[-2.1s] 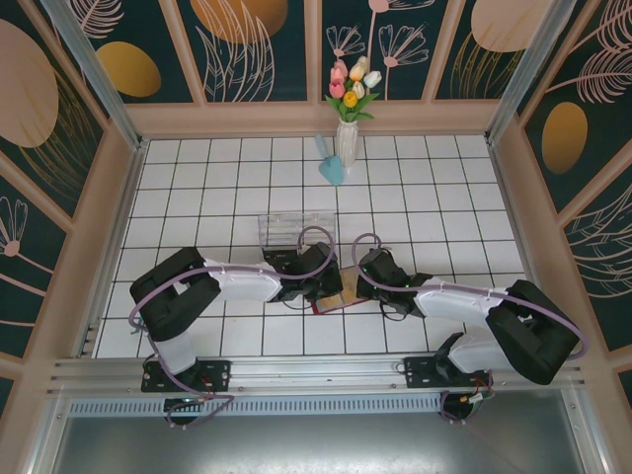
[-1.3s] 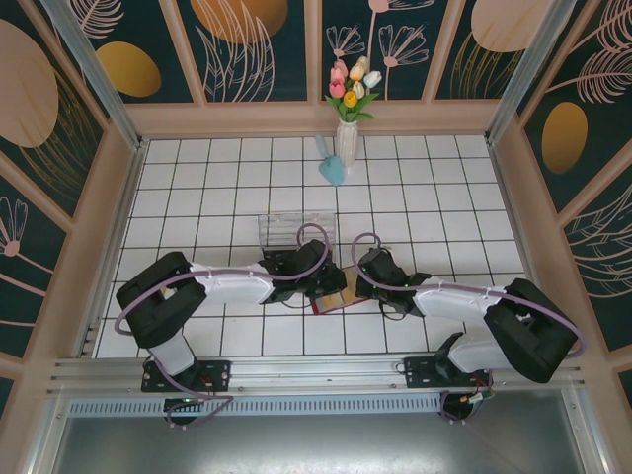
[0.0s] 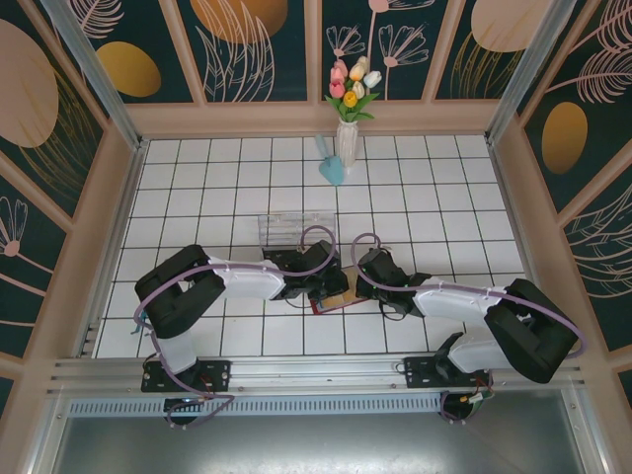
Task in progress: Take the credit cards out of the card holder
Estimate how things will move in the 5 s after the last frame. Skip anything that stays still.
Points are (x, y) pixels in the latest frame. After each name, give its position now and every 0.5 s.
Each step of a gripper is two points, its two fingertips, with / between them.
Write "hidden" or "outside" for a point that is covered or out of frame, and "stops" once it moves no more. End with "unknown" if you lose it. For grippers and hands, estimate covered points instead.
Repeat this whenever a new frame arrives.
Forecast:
gold credit card: (351, 284) (350, 284) (350, 284) (347, 284) (333, 284) (316, 270) (304, 256) (314, 256) stops
robot's left gripper: (339, 278)/(345, 276) (340, 277)/(344, 276) (342, 278)/(345, 277) (339, 279)/(340, 279) (329, 279)/(329, 279) (303, 265)/(304, 265) (293, 247)/(294, 247) (310, 247)/(311, 246) (316, 254)/(317, 253) (308, 237)/(308, 236) (297, 234)/(298, 234)
robot's right gripper: (361, 280)/(363, 280) (361, 280)/(363, 280) (362, 280)/(364, 280) (362, 280)/(364, 280) (362, 280)/(365, 280) (356, 270)/(367, 270) (353, 248)/(381, 248) (363, 248)/(395, 249) (373, 251)/(405, 252) stops

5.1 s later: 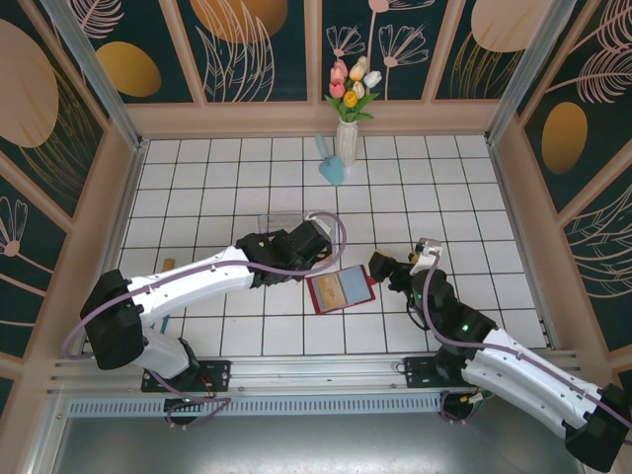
robot's left gripper: (293, 237)/(293, 237) (301, 239)/(301, 240) (308, 241)/(308, 242) (311, 248)/(311, 248) (310, 248)/(310, 249) (312, 246)/(312, 246) (311, 245)/(312, 254) (308, 236)/(310, 246) (308, 235)/(310, 248) (312, 226)/(319, 240) (298, 245)/(311, 248)
robot's right gripper: (377, 251)/(409, 253) (381, 250)/(413, 253) (385, 249)/(417, 254) (387, 248)/(420, 254) (389, 249)/(421, 255) (389, 250)/(421, 257) (390, 250)/(421, 257) (390, 251)/(421, 258) (389, 252)/(421, 258) (386, 253)/(417, 259) (358, 268)/(373, 267)

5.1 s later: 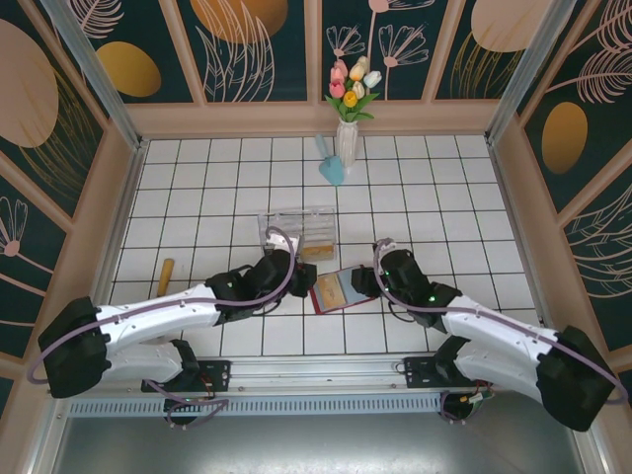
robot's left gripper: (300, 256)/(309, 257) (315, 278)/(318, 278) (313, 287)/(316, 287) (313, 288)/(316, 287) (314, 288)/(317, 287) (311, 287)/(314, 287) (310, 287)/(313, 288) (310, 287)/(313, 288) (310, 287)/(314, 288) (309, 288)/(312, 288) (302, 287)/(305, 288)
robot's right gripper: (353, 272)/(365, 270) (340, 284)/(347, 283) (337, 289)/(343, 289) (336, 287)/(338, 287) (337, 287)/(337, 287) (348, 284)/(348, 284) (335, 281)/(340, 281) (334, 285)/(338, 285) (334, 284)/(335, 284) (341, 279)/(341, 279) (342, 280)/(342, 280)

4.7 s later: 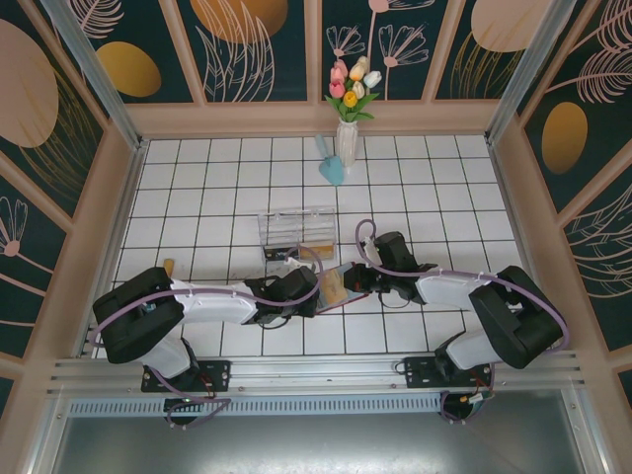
gold credit card: (333, 287) (333, 287) (333, 287) (336, 286) (341, 281) (347, 272) (323, 254) hidden hidden hidden hidden
robot's left gripper: (308, 288)/(311, 288) (300, 287)/(306, 289) (314, 286)/(320, 287) (316, 286)/(321, 287) (316, 286)/(321, 287) (306, 282)/(315, 284) (243, 246)/(276, 241) (200, 251)/(231, 243) (203, 252)/(236, 246) stops
robot's right gripper: (342, 280)/(342, 280) (342, 280)/(342, 280) (341, 281)/(341, 281) (338, 283)/(343, 283) (337, 282)/(337, 282) (355, 268)/(355, 268) (325, 251)/(325, 251) (320, 252)/(320, 252) (319, 255)/(319, 255) (317, 252)/(317, 252) (315, 249)/(315, 248)

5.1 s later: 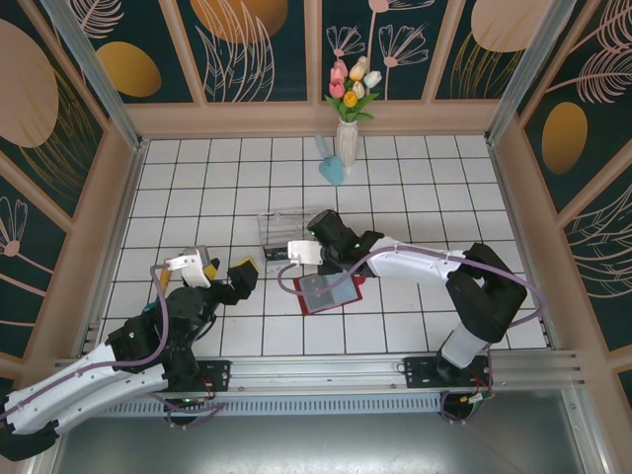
robot's right gripper: (316, 249)/(316, 249) (317, 249)/(317, 249) (317, 249)/(317, 249) (313, 243)/(313, 242) (314, 245)/(314, 245) (316, 243)/(316, 243) (317, 243)/(317, 243) (313, 241)/(313, 237) (311, 240)/(310, 230) (316, 233)/(315, 222) (314, 219)/(318, 209)

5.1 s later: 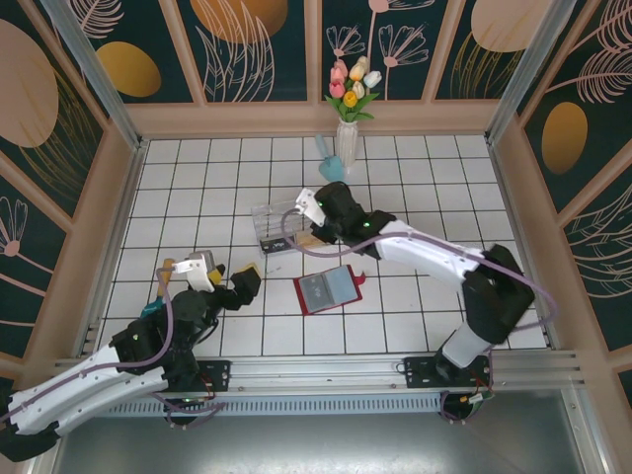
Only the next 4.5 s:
robot's left gripper: (213, 260)/(244, 256) (268, 278)/(286, 276) (290, 283)/(304, 281) (298, 286)/(310, 282) (295, 288)/(307, 284) (295, 288)/(307, 284) (298, 287)/(310, 284) (307, 277)/(318, 275) (322, 269)/(332, 267) (313, 268)/(322, 266)
robot's right gripper: (317, 218)/(323, 208) (330, 254)/(334, 252) (329, 281)/(329, 280) (326, 287)/(326, 287) (323, 289)/(323, 289) (321, 292)/(321, 292) (322, 291)/(322, 291) (323, 290)/(323, 290) (334, 278)/(337, 277) (344, 281)/(345, 281)

